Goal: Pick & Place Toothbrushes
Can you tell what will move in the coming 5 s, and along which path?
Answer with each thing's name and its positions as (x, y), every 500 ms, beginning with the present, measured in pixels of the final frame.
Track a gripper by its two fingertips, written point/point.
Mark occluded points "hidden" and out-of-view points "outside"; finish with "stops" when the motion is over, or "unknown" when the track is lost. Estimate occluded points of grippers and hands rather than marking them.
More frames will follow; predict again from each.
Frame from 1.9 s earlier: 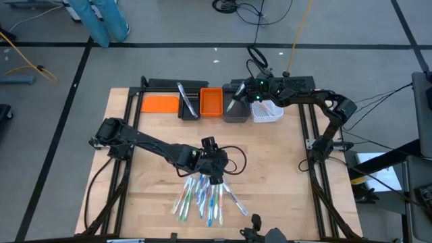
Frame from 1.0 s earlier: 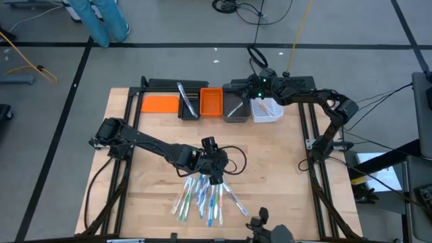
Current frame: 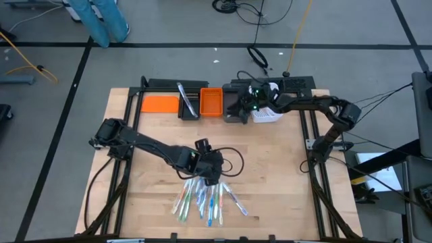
wrapped dark blue toothbrush: (206, 187) (211, 180) (211, 180) (211, 180) (211, 180) (211, 180) (212, 180) (214, 178) (218, 175) (221, 175) (222, 174)
wrapped purple toothbrush: (203, 187) (205, 188) (205, 188) (206, 188) (206, 188) (206, 188) (206, 189) (207, 191) (208, 196) stops
robot's left gripper: (215, 153)/(218, 166) (210, 160)/(213, 173) (210, 164)/(213, 177) (210, 168)/(213, 181) (210, 169)/(213, 182) (210, 168)/(213, 182) (210, 168)/(213, 182) (211, 169)/(214, 182) (215, 169)/(218, 183) (221, 163)/(226, 176) (226, 161)/(231, 174)
robot's right gripper: (226, 113)/(227, 109) (230, 138)/(229, 134) (233, 168)/(232, 162) (227, 170)/(226, 164) (225, 163)/(225, 157) (223, 167)/(223, 161) (222, 165)/(222, 164) (224, 161)/(224, 161) (230, 157)/(230, 157) (231, 157)/(231, 157) (234, 161)/(234, 161)

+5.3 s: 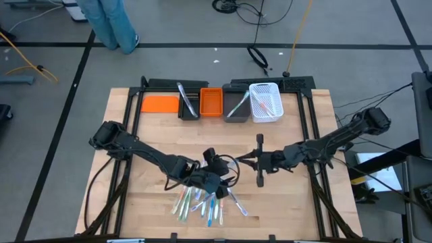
wrapped dark blue toothbrush: (223, 173) (226, 173) (227, 173) (224, 169) (224, 145) (221, 116) (215, 96) (211, 90) stops
robot's left gripper: (230, 163)/(235, 176) (232, 167)/(234, 172) (233, 169)/(233, 169) (228, 165)/(228, 165) (224, 141)/(224, 142) (222, 115)/(223, 116) (217, 97)/(217, 97) (214, 96)/(214, 96) (210, 97)/(210, 97) stops
robot's right gripper: (235, 159)/(235, 159) (239, 158)/(239, 158) (239, 158)/(239, 158) (244, 158)/(245, 153) (246, 172)/(245, 165) (247, 186)/(246, 178) (247, 183)/(246, 177) stops

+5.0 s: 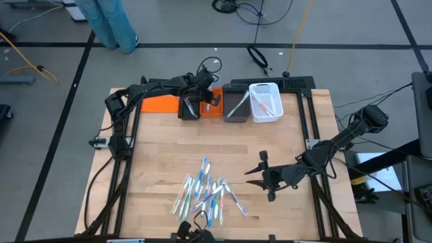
wrapped light blue toothbrush: (202, 175) (202, 175) (202, 175) (202, 175) (202, 175) (202, 175) (202, 176) (206, 175) (212, 172) (218, 170) (222, 172)
wrapped green toothbrush: (188, 200) (188, 200) (188, 200) (188, 200) (188, 200) (188, 200) (188, 201) hidden hidden hidden (201, 184)
robot's left gripper: (208, 97)/(211, 98) (207, 97)/(213, 100) (205, 112)/(211, 116) (208, 140)/(212, 145) (207, 157)/(211, 163) (201, 169)/(206, 176) (195, 177)/(200, 182) (199, 180)/(200, 181) (203, 177)/(203, 178) (216, 174)/(216, 174) (221, 174)/(221, 174)
robot's right gripper: (246, 181)/(245, 174) (246, 181)/(245, 174) (246, 181)/(245, 174) (246, 181)/(245, 174) (246, 181)/(245, 174) (246, 181)/(245, 174) (246, 181)/(245, 174) (246, 181)/(245, 174) (246, 181)/(245, 174) (244, 181)/(244, 174) (234, 179)/(234, 172)

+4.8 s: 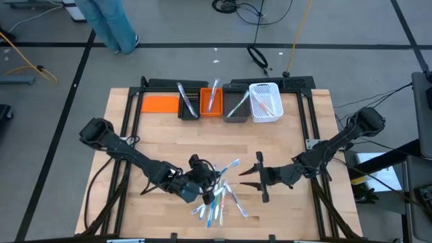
wrapped light blue toothbrush: (222, 172) (223, 173) (222, 175) (222, 176) (223, 176) (224, 174) (232, 161) (237, 148) (233, 140) (229, 140) (229, 140)
wrapped green toothbrush: (201, 184) (201, 184) (202, 182) (204, 180) (206, 178) (207, 177) stops
robot's left gripper: (221, 174)/(221, 175) (221, 174)/(221, 175) (220, 176)/(221, 176) (220, 177)/(220, 177) (220, 177)/(220, 178) (219, 173)/(221, 180) (218, 169)/(222, 177) (215, 158)/(219, 166) (218, 144)/(223, 152) (222, 134)/(226, 142) (227, 136)/(229, 138)
robot's right gripper: (240, 182)/(239, 175) (227, 179)/(226, 172) (226, 180)/(224, 173) (226, 176)/(223, 170) (224, 173)/(224, 172) (226, 172)/(226, 172) (234, 159)/(234, 159) (238, 142)/(238, 142) (236, 138)/(236, 137) (233, 136)/(233, 135) (233, 136)/(233, 135)

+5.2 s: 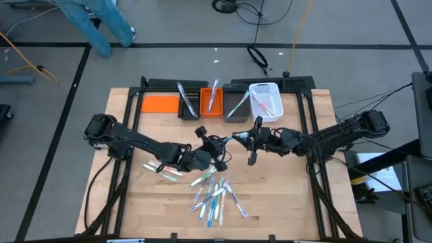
wrapped light blue toothbrush: (229, 140) (225, 125) (221, 111) (217, 99) (210, 92) (207, 89) (207, 89) (207, 91) (209, 93) (211, 95) (214, 97)
robot's left gripper: (228, 137)/(228, 138) (222, 131)/(223, 131) (216, 119)/(216, 119) (215, 104)/(215, 105) (213, 96)/(214, 96) (207, 90)/(208, 90) (210, 93)/(210, 93) (208, 94)/(209, 95) (209, 95)/(210, 95) (209, 97)/(212, 97) (212, 95)/(217, 96)
robot's right gripper: (232, 137)/(233, 135) (232, 138)/(235, 131) (233, 148)/(235, 140) (236, 163)/(236, 155) (236, 165)/(237, 157) (236, 163)/(236, 155) (235, 160)/(236, 152) stops

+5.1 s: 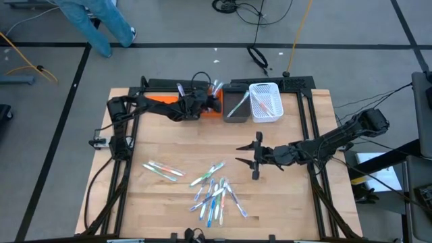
wrapped green toothbrush: (207, 174) (207, 174) (207, 174) (207, 174) (207, 174) (206, 172) (210, 161) (221, 159) stops
robot's left gripper: (214, 96)/(219, 97) (213, 116)/(217, 120) (208, 153)/(211, 159) (202, 169)/(205, 175) (201, 174)/(204, 179) (202, 175)/(202, 175) (205, 165)/(205, 165) (219, 163)/(219, 163) stops

